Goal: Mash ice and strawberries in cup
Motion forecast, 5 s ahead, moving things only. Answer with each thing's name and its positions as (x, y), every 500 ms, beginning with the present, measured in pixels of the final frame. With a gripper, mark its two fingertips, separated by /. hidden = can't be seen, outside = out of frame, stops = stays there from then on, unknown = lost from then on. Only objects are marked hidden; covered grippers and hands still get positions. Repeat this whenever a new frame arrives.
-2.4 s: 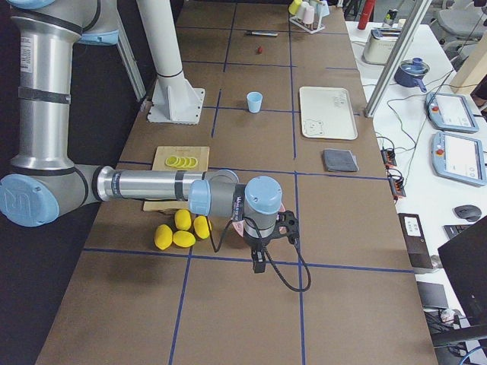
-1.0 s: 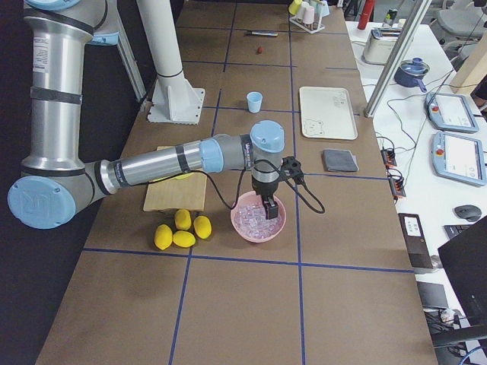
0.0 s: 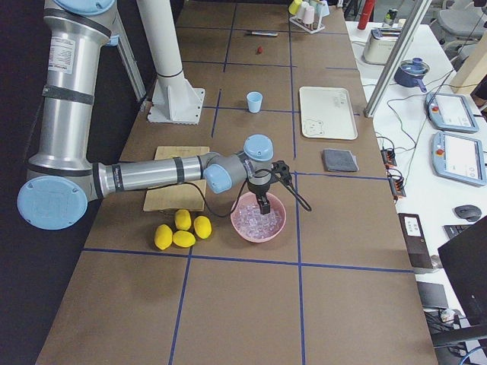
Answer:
clear ice cube: (258, 214) (258, 214) (258, 214) (258, 214) (258, 214) (262, 202) (270, 180) (270, 153) (263, 123) (256, 94) hidden
robot's right gripper: (255, 193)/(263, 212) (253, 195)/(259, 211) (252, 199)/(258, 214) (252, 202)/(258, 216) (252, 206)/(256, 217) (254, 208)/(256, 212) (262, 185)/(264, 189) (273, 144)/(274, 148) (265, 109)/(265, 112) (257, 92)/(257, 95) (256, 91)/(255, 94)

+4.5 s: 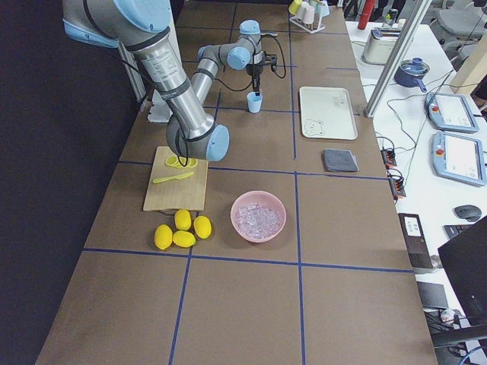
robot's right gripper: (258, 93)/(258, 95) (256, 91)/(255, 94) (254, 89)/(254, 97) (261, 87)/(262, 99) (276, 109)/(281, 122) (274, 150)/(284, 167) (262, 191)/(273, 210) (259, 210)/(271, 227) (246, 210)/(257, 226) (244, 212)/(253, 224) (244, 215)/(253, 226)

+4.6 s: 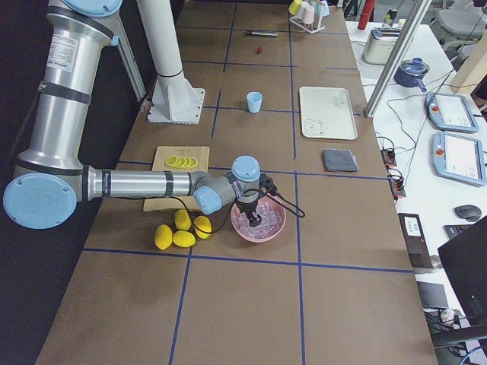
clear ice cube: (256, 224) (256, 224) (256, 224) (258, 220) (265, 197) (275, 156) (268, 123) (262, 100) hidden hidden hidden
robot's right gripper: (243, 213)/(252, 224) (244, 216)/(253, 227) (246, 218)/(252, 226) (250, 219)/(254, 224) (260, 192)/(263, 197) (272, 151)/(274, 156) (270, 114)/(271, 118) (260, 95)/(260, 98) (254, 92)/(254, 95) (253, 90)/(253, 93) (252, 86)/(251, 94)

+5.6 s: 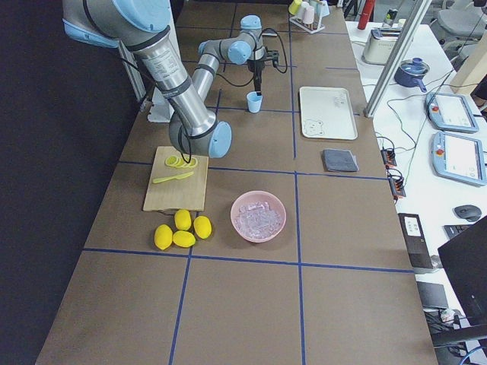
clear ice cube: (266, 222) (266, 222) (266, 222) (266, 222) (266, 222) (266, 222) (266, 222) (266, 222) (268, 208) (272, 177) (276, 145)
robot's right gripper: (259, 84)/(259, 95) (273, 106)/(276, 119) (274, 138)/(282, 154) (263, 172)/(270, 191) (268, 191)/(273, 211) (269, 203)/(273, 222) (265, 208)/(268, 224) (264, 211)/(266, 225) (264, 216)/(265, 221) (270, 192)/(271, 197) (280, 152)/(281, 156)

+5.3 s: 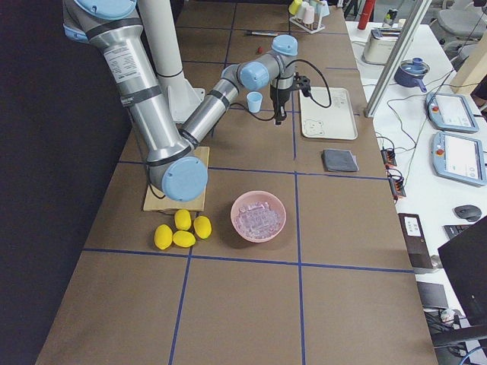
clear ice cube: (279, 124) (265, 104) (255, 90) (253, 90) hidden hidden hidden hidden hidden hidden hidden
robot's right gripper: (277, 121)/(278, 124) (262, 94)/(262, 97) (255, 87)/(255, 90) (254, 87)/(254, 90) (253, 85)/(253, 93) (259, 83)/(259, 94) (277, 105)/(281, 118) (284, 145)/(292, 161) (270, 191)/(281, 211) (244, 228)/(249, 254) (236, 233)/(238, 261)

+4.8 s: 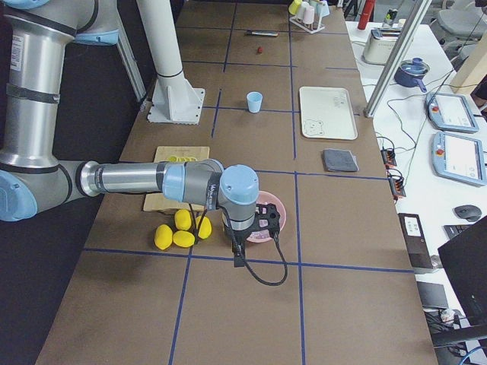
red strawberry: (260, 50) (260, 50) (260, 50) (260, 50) (260, 50) (260, 50) (260, 50) (260, 49) (260, 50) (257, 62) (255, 72)
robot's left gripper: outside outside (268, 4)/(265, 9) (265, 24)/(264, 31) (265, 40)/(264, 47) (263, 46)/(261, 54) (263, 47)/(261, 54) (261, 50)/(260, 53) (261, 48)/(260, 51) (262, 54)/(262, 56) (256, 76)/(256, 79)

